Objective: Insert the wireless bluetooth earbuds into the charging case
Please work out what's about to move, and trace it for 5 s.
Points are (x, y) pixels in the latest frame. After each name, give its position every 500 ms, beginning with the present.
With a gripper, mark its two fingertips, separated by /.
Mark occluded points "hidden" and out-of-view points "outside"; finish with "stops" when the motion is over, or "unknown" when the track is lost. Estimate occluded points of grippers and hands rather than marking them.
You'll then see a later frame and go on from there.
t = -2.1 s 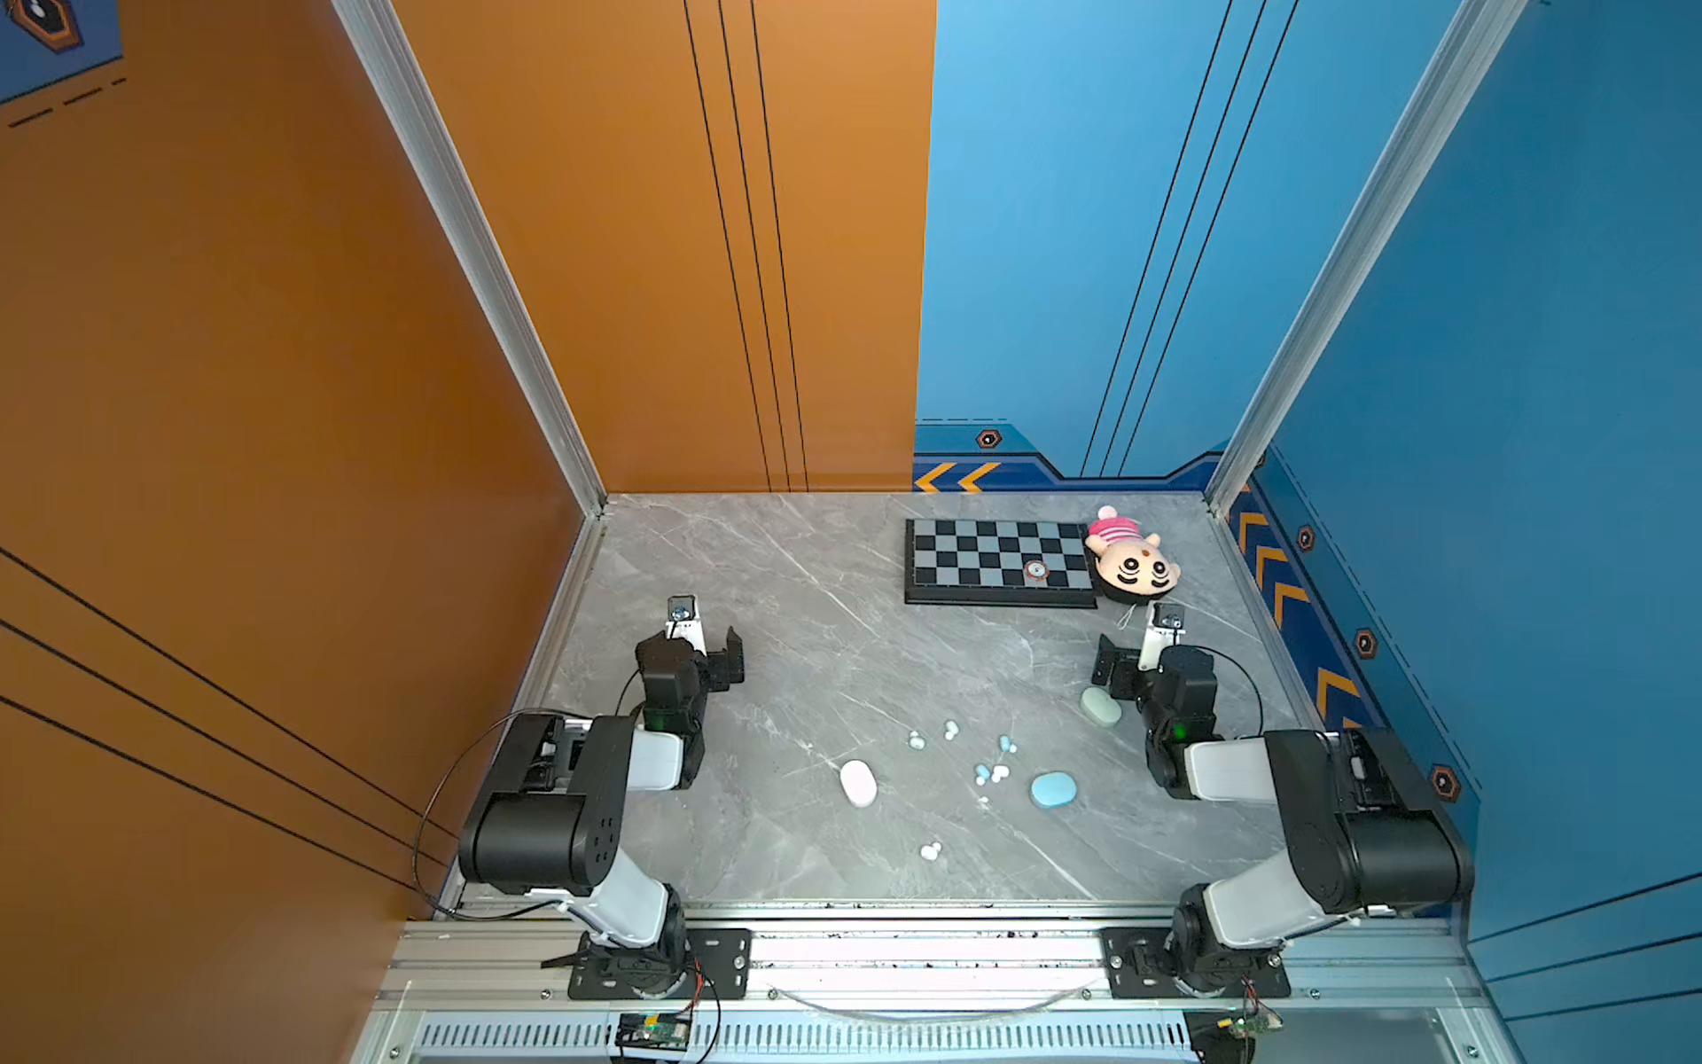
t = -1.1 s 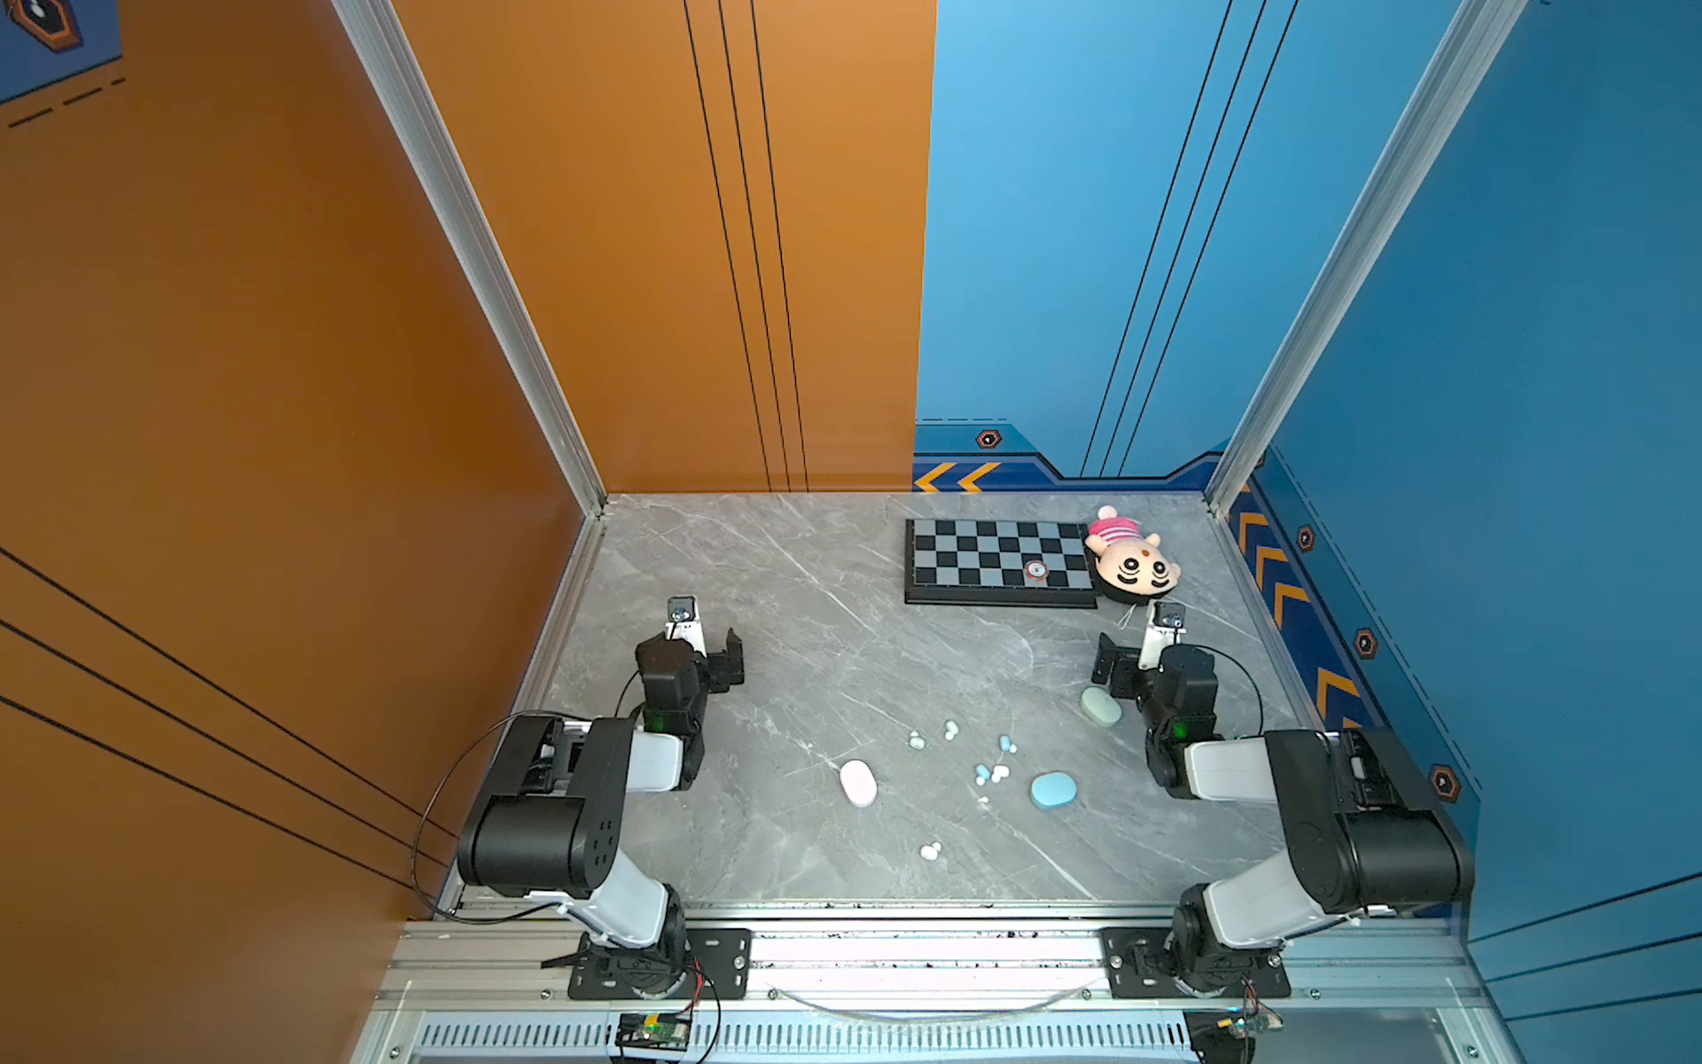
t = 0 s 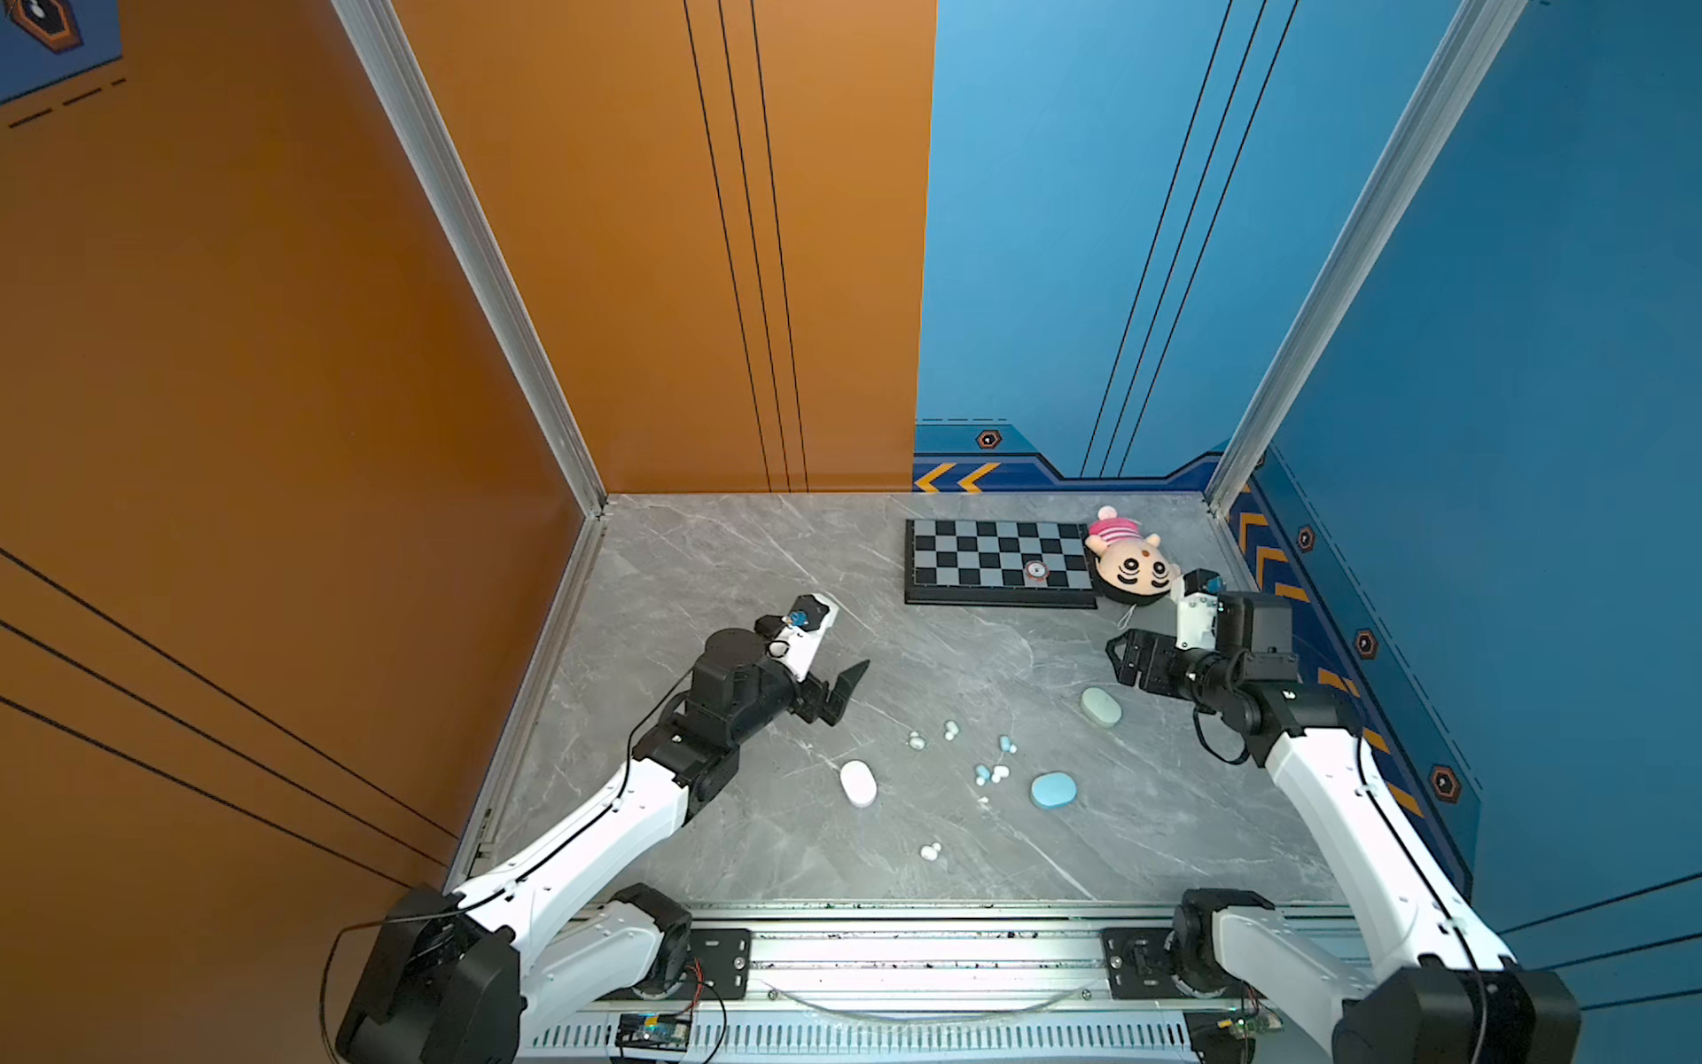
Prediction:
mint green charging case: (1101, 705) (1101, 705) hidden hidden hidden hidden (936, 668) (926, 668) (920, 659) (920, 653) (914, 644)
robot's left gripper: (812, 622)/(866, 664) (864, 650)/(906, 705) (870, 659)/(910, 714) (868, 658)/(908, 712) (856, 650)/(902, 697) (815, 629)/(864, 655) (842, 650)/(880, 659) (875, 662)/(911, 668) (894, 666)/(918, 668) (911, 660)/(920, 660) (902, 650)/(911, 648)
robot's right gripper: (1108, 648)/(1163, 659) (1081, 702)/(1132, 684) (1086, 724)/(1133, 704) (1086, 727)/(1114, 715) (1063, 726)/(1083, 714) (985, 711)/(1001, 693) (935, 693)/(949, 671) (917, 693)/(930, 669) (912, 686)/(925, 662) (913, 678)/(927, 655) (912, 669)/(942, 626)

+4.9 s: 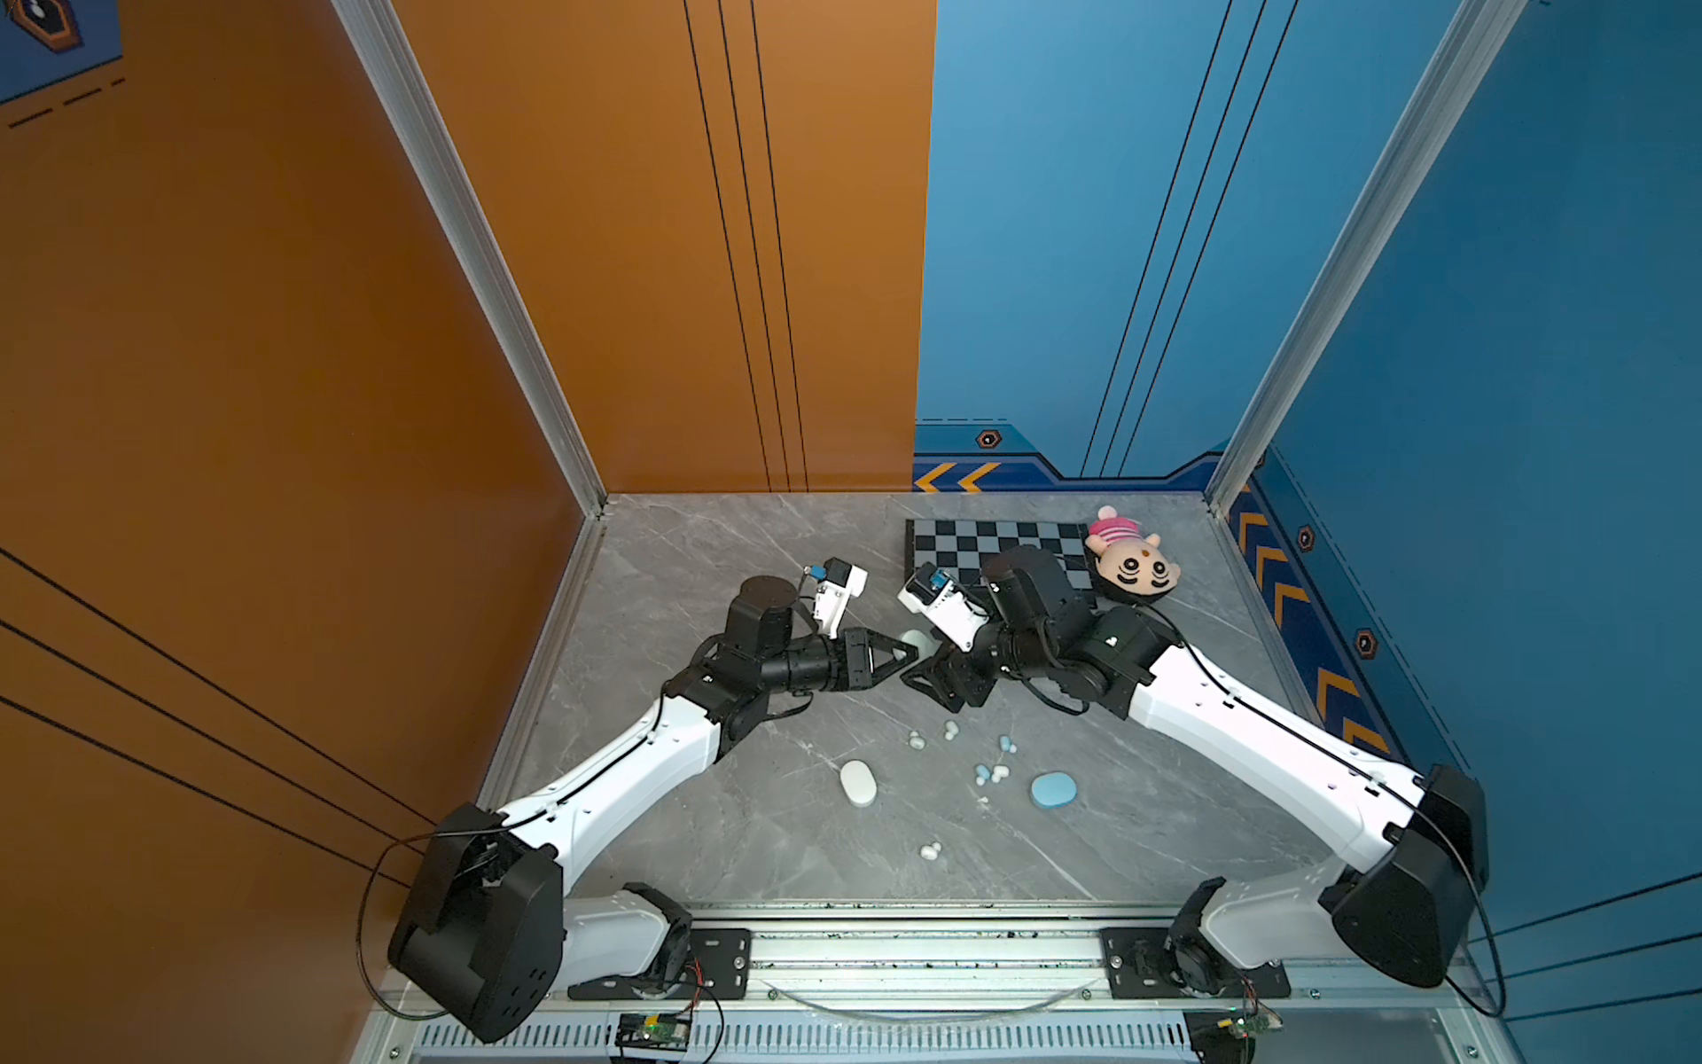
mint green charging case: (918, 646) (899, 630) (898, 630) (896, 628) (894, 628) (894, 630) (894, 630) (939, 625) (957, 657) (954, 680) (950, 687)
robot's left gripper: (906, 654)/(915, 653) (886, 634)/(893, 629) (887, 637)/(893, 632) (883, 635)/(889, 630) (882, 636)/(888, 630) (881, 637)/(887, 631) (877, 641)/(889, 628) (864, 643)/(891, 665) (916, 678)/(929, 734) (941, 678)/(947, 731) (950, 672)/(952, 716)
robot's right gripper: (905, 677)/(933, 635) (943, 643)/(974, 605) (903, 655)/(929, 619) (887, 642)/(907, 615) (883, 648)/(902, 621) (885, 648)/(900, 625) (887, 649)/(901, 627) (938, 639)/(950, 622) (961, 671)/(968, 653) (961, 697)/(965, 676) (956, 704)/(960, 683)

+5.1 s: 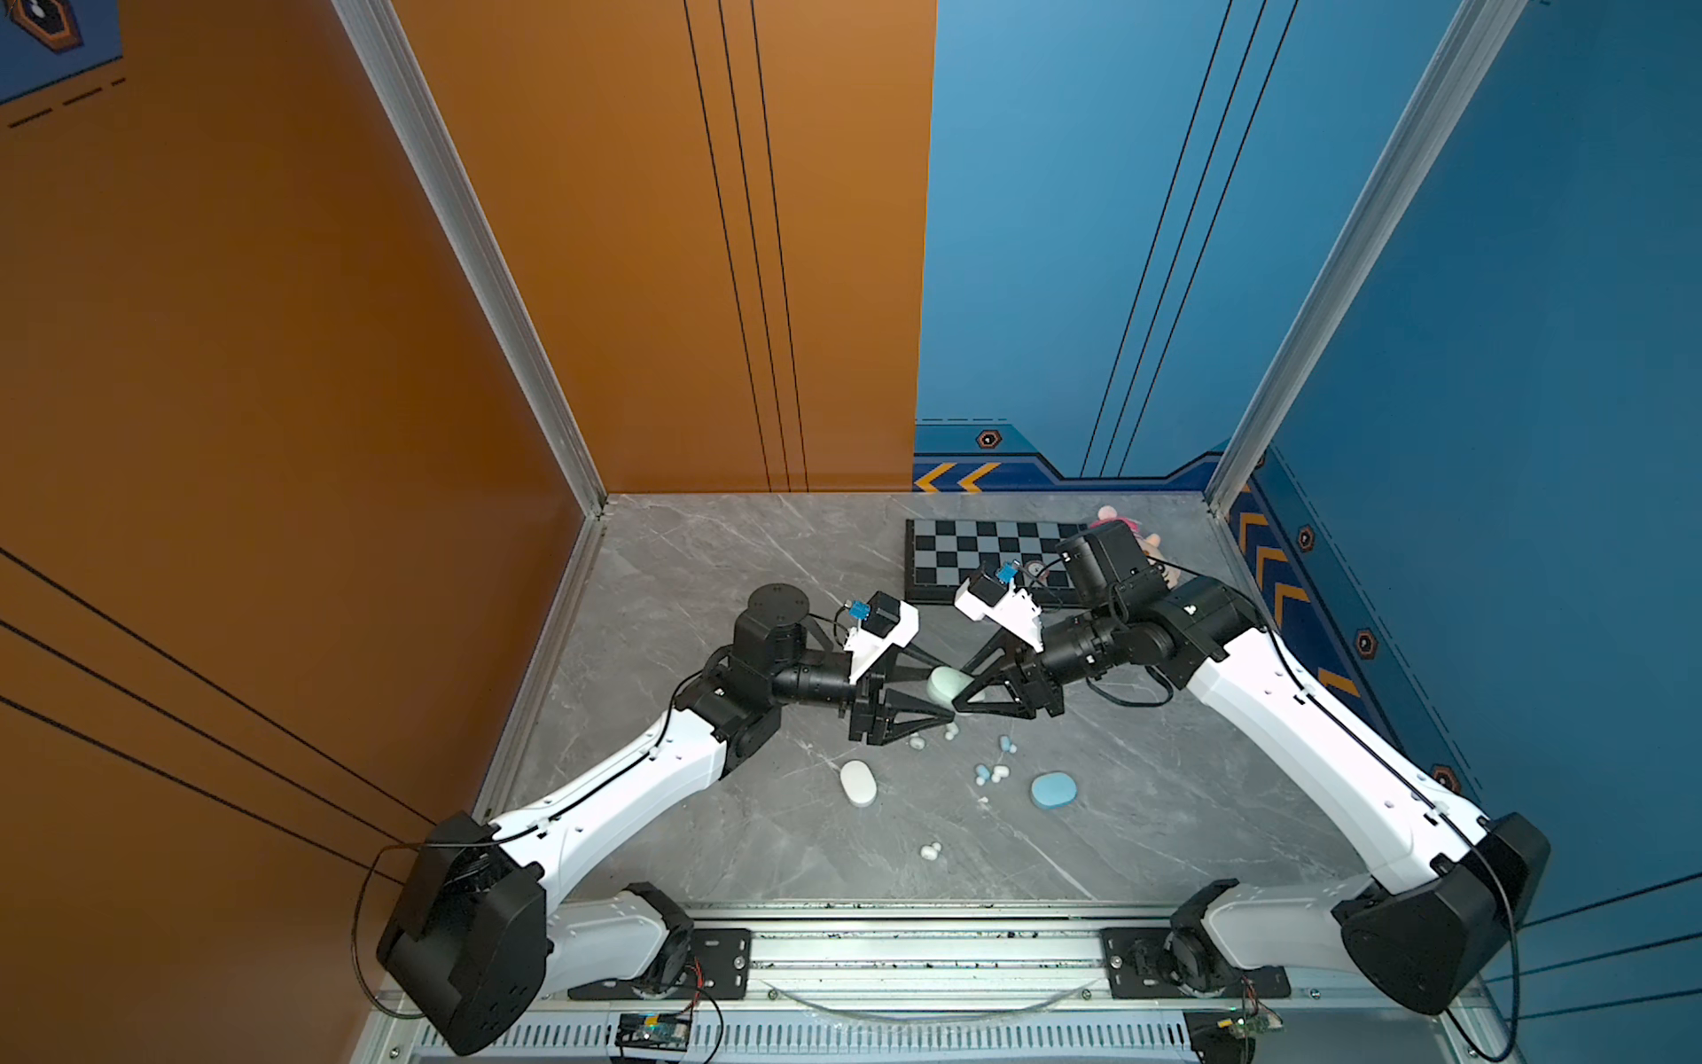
mint green charging case: (949, 686) (947, 686) (949, 686) (953, 680) (954, 676) (952, 673) (955, 675) (958, 666) (965, 655) (958, 664) (949, 674)
robot's left gripper: (950, 673)/(952, 717) (951, 676)/(953, 715) (953, 685)/(954, 712) (957, 679)/(957, 705) (956, 678)/(957, 703) (954, 675)/(956, 700) (954, 678)/(955, 703) (954, 677)/(955, 701) (953, 659)/(959, 697) (931, 622)/(947, 684) (940, 634)/(946, 658)
robot's right gripper: (956, 703)/(960, 682) (954, 703)/(957, 681) (954, 703)/(957, 681) (954, 707)/(961, 674) (962, 694)/(972, 659) (962, 682)/(975, 647) (968, 666)/(985, 631) (977, 656)/(983, 643) (985, 647)/(987, 642) (981, 650)/(984, 644) (970, 663)/(972, 656)

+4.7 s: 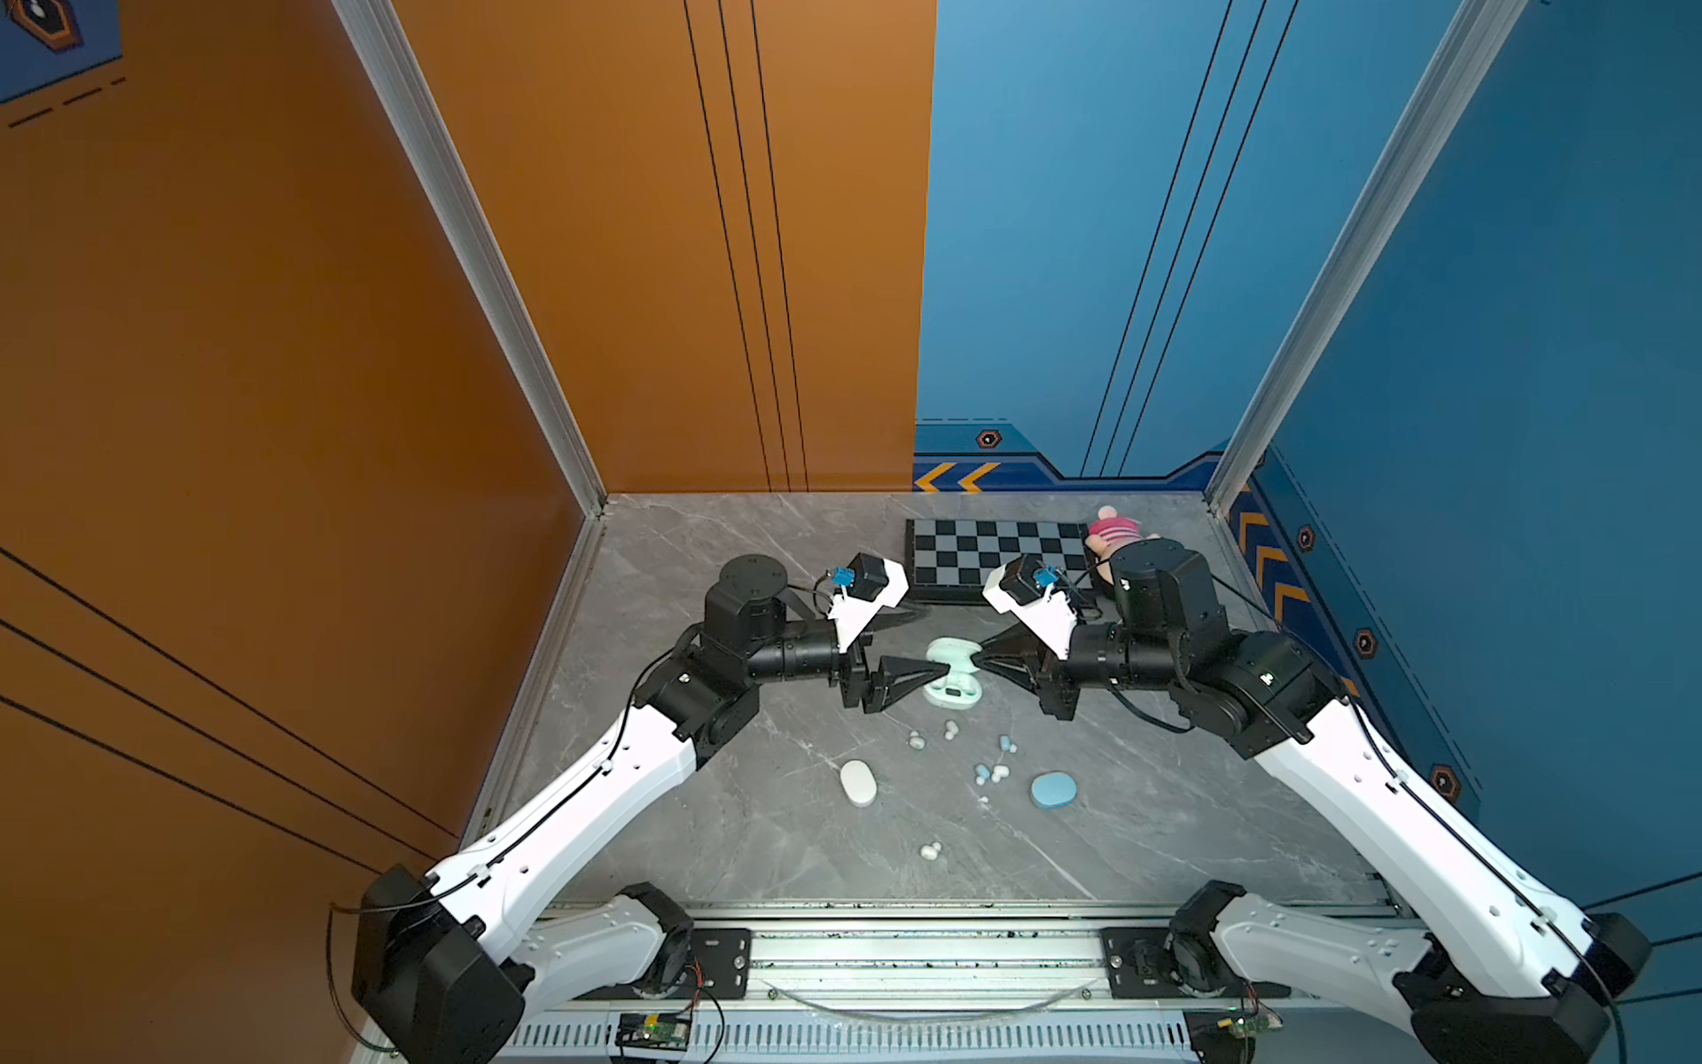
mint green charging case: (952, 673) (948, 675) (921, 667) (879, 671) (870, 675) (870, 678) (867, 677) (865, 676) (876, 664) (891, 649) (906, 641)
mint green earbud: (949, 729) (949, 729) (949, 729) (949, 729) (949, 729) (949, 729) (949, 729) (949, 729) (952, 693) (955, 649) (930, 643)
robot's left gripper: (930, 614)/(947, 669) (945, 646)/(947, 650) (922, 641)/(924, 646) (860, 647)/(864, 650) (853, 659)/(857, 662) (854, 656)/(857, 659) (852, 654)/(855, 657) (850, 653)/(854, 656) (865, 651)/(869, 654) (878, 627)/(881, 630) (893, 619)/(897, 623)
robot's right gripper: (973, 659)/(976, 652) (968, 662)/(971, 654) (983, 636)/(1013, 600) (988, 638)/(1016, 644) (936, 711)/(967, 704) (941, 719)/(963, 712) (941, 725)/(957, 720) (944, 728)/(952, 725) (952, 691)/(960, 690) (953, 641)/(960, 640) (928, 632)/(936, 632)

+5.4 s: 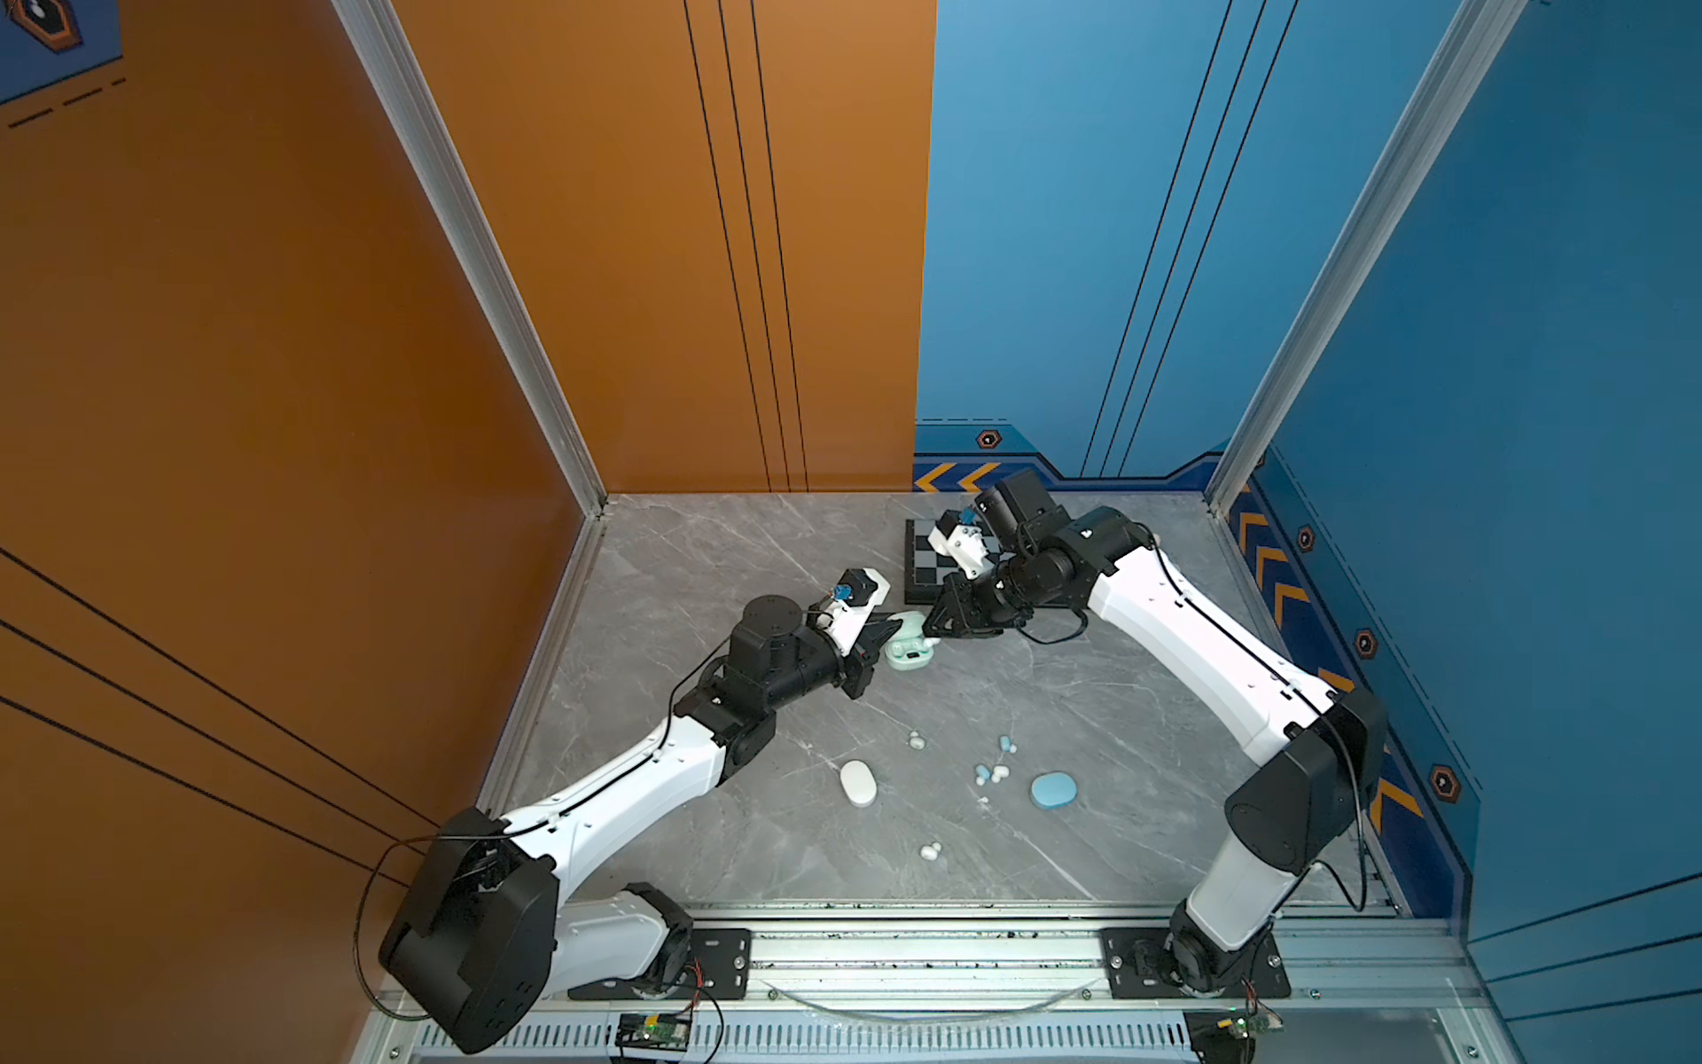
mint green charging case: (910, 641) (910, 638) (910, 638) (910, 638) (910, 639) (910, 641) (912, 641) (912, 639) (892, 642) (855, 648) (826, 653)
mint green earbud: (928, 641) (921, 643) (915, 646) (915, 646) (915, 647) (918, 650) (920, 652) (922, 652) (904, 654) (867, 659) (841, 664)
robot's left gripper: (897, 619)/(900, 623) (898, 617)/(902, 621) (898, 617)/(902, 621) (898, 617)/(902, 621) (898, 617)/(902, 621) (899, 618)/(902, 622) (900, 619)/(903, 623) (901, 615)/(905, 619) (892, 608)/(896, 612) (829, 615)/(834, 618) (803, 633)/(808, 636)
robot's right gripper: (925, 632)/(934, 631) (921, 635)/(933, 635) (913, 639)/(933, 638) (913, 639)/(933, 638) (914, 638)/(933, 637) (915, 637)/(933, 636) (914, 639)/(929, 638) (917, 638)/(932, 636) (924, 612)/(948, 609) (944, 674)/(973, 669) (912, 705)/(947, 720)

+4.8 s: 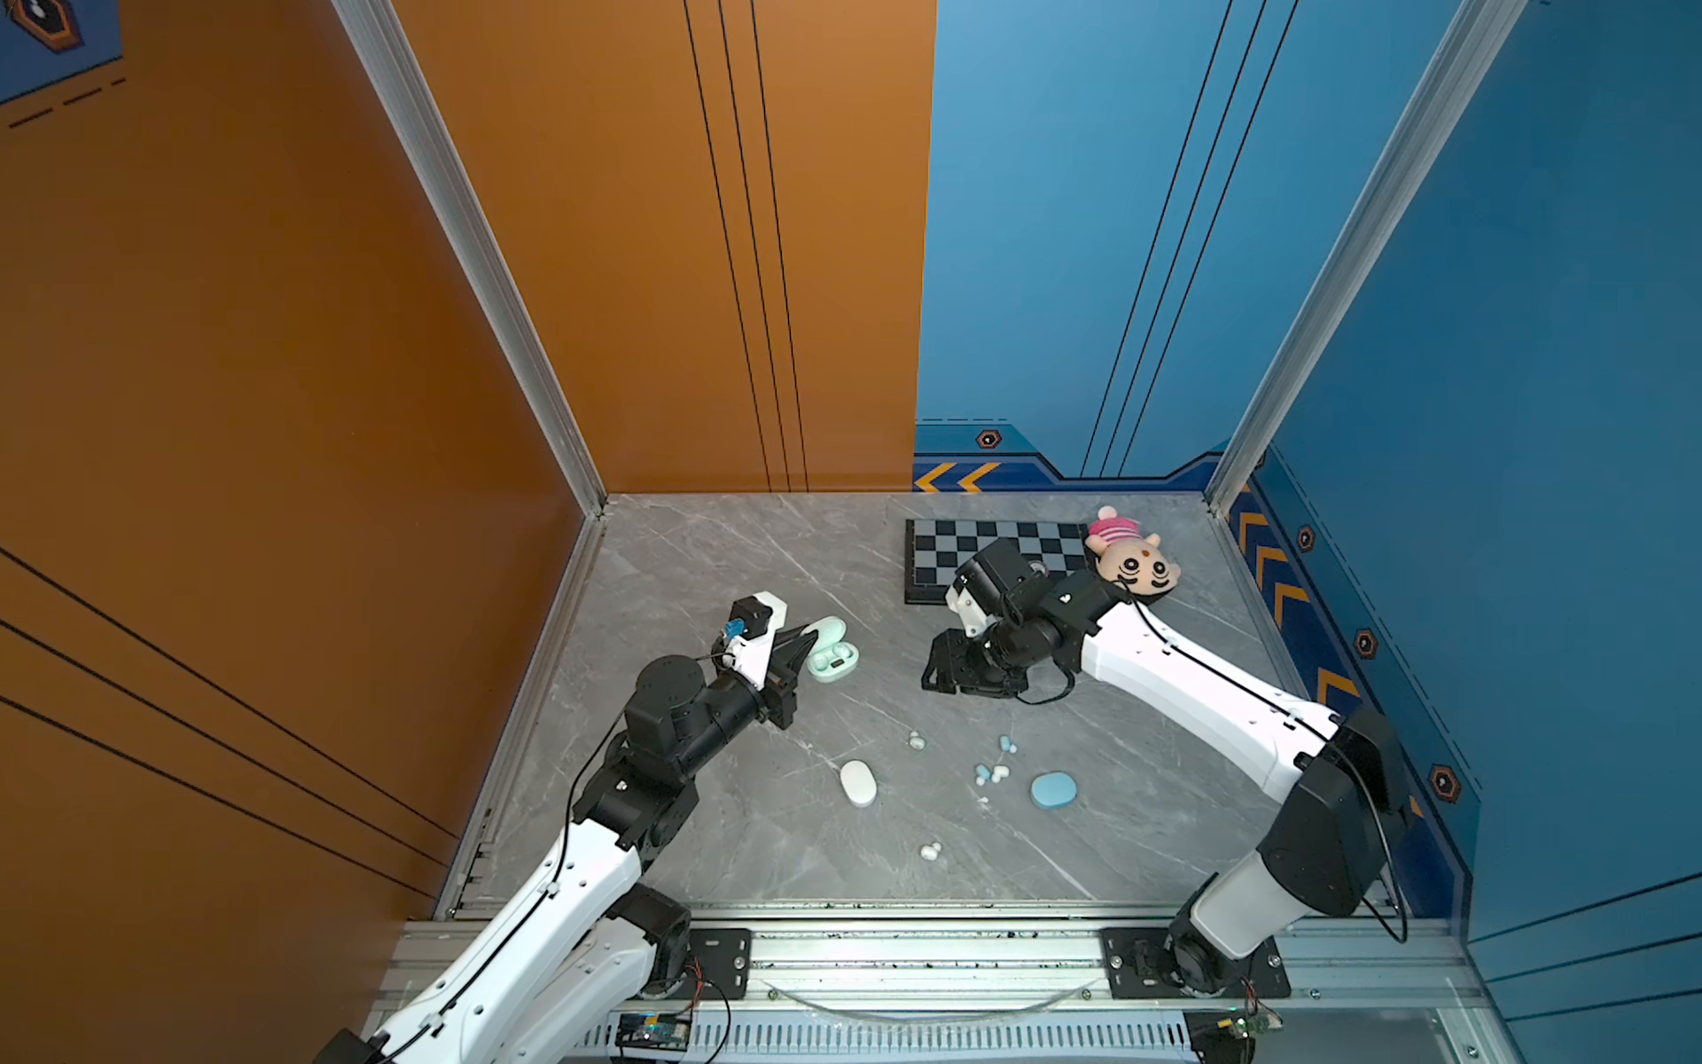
mint green charging case: (830, 652) (822, 654) (821, 654) (819, 654) (819, 654) (816, 654) (819, 656) (831, 661) (855, 663) (886, 656) (896, 652)
mint green earbud: (843, 662) (837, 665) (835, 665) (832, 665) (832, 662) (830, 662) (832, 664) (844, 671) (868, 674) (899, 667) (910, 662)
mint green earbud: (915, 739) (915, 739) hidden hidden hidden hidden hidden hidden hidden (931, 661) (902, 654)
robot's left gripper: (809, 630)/(814, 633) (802, 637)/(807, 639) (800, 637)/(805, 640) (799, 637)/(804, 639) (797, 636)/(802, 638) (796, 635)/(800, 638) (797, 636)/(802, 639) (806, 642)/(810, 645) (846, 643)/(850, 646) (875, 635)/(879, 639) (888, 630)/(892, 633)
robot's right gripper: (923, 685)/(959, 689) (901, 721)/(923, 747) (896, 721)/(911, 747) (909, 723)/(922, 746) (913, 725)/(923, 740) (912, 724)/(920, 734) (913, 720)/(920, 727) (922, 715)/(930, 722) (938, 676)/(947, 681) (933, 649)/(943, 653) (898, 644)/(908, 648)

